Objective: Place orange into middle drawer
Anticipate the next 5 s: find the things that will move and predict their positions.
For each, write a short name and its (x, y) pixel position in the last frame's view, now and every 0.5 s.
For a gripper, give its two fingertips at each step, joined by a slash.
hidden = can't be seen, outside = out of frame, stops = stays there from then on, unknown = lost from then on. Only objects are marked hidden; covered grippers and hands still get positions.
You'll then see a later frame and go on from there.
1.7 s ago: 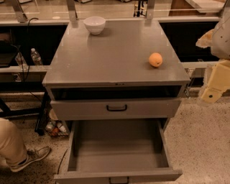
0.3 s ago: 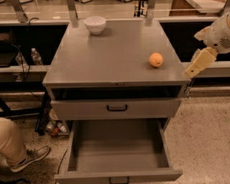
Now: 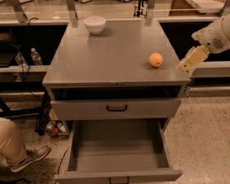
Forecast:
orange: (156, 60) (156, 60) (156, 60) (156, 60) (156, 60) (155, 61) (157, 60) (163, 57) (166, 67) (168, 84) (170, 102)
robot gripper: (179, 69)/(181, 61) (168, 67)/(171, 59) (159, 65)/(164, 57) (153, 65)/(157, 56) (146, 64)/(151, 55) (147, 62)/(151, 56) (150, 61)/(154, 54) (156, 58)/(160, 49) (159, 69)/(164, 57) (161, 87)/(167, 74) (162, 105)/(169, 91)

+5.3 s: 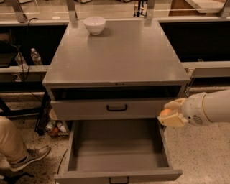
orange: (167, 116) (166, 119) (157, 130) (146, 142) (140, 146) (133, 145) (126, 144) (122, 145) (122, 146) stops
robot gripper: (160, 119)/(166, 106) (158, 122)/(164, 109) (150, 133)/(157, 121) (140, 145)/(147, 133) (134, 148)/(141, 138) (127, 147)/(134, 137) (120, 146)/(126, 137) (117, 147)/(123, 138) (117, 148)/(122, 139) (116, 150)/(124, 140) (115, 154)/(127, 138)

